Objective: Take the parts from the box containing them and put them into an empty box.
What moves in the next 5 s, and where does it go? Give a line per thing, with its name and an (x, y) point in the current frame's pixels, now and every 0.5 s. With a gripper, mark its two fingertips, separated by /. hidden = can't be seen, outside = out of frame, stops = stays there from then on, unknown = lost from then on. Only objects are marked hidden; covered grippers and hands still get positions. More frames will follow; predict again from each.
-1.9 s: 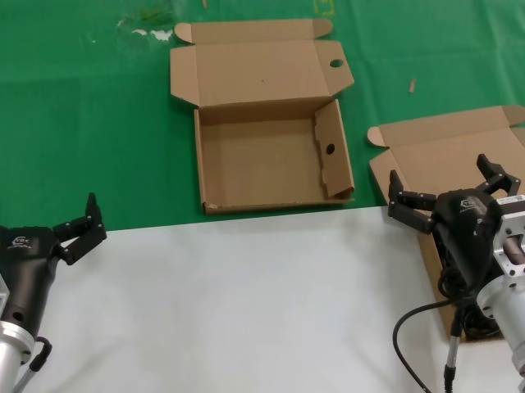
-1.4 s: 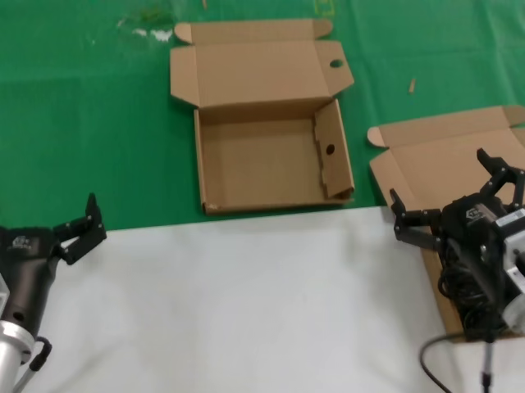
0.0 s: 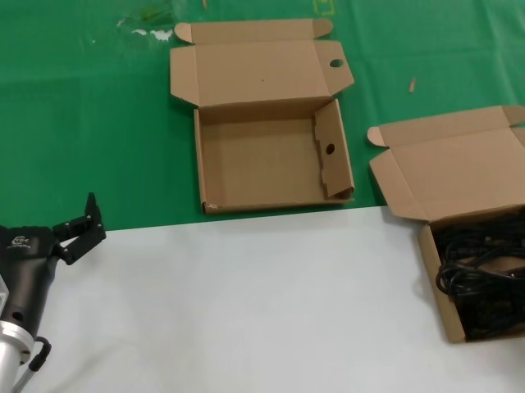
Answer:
bundled black power cable: (492, 283) (492, 283) (492, 283) (498, 273) (446, 207) (328, 152) (292, 140) (281, 139) (269, 138) (265, 141) (259, 138)
right gripper: outside outside outside outside (433, 199)/(439, 181) (333, 156)/(335, 139) (298, 144)/(297, 127) (285, 142)/(284, 125) (272, 139)/(270, 123) (266, 146)/(261, 124) (276, 160)/(262, 110)

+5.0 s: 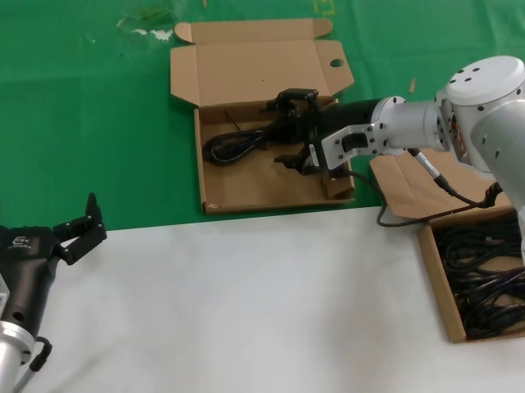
right gripper: (276, 160)/(262, 110) (284, 168)/(262, 101) (281, 173)/(278, 99) (285, 177)/(308, 106) (307, 176)/(355, 118) (345, 174)/(413, 136) (380, 172)/(465, 151) (389, 171)/(477, 155) stops

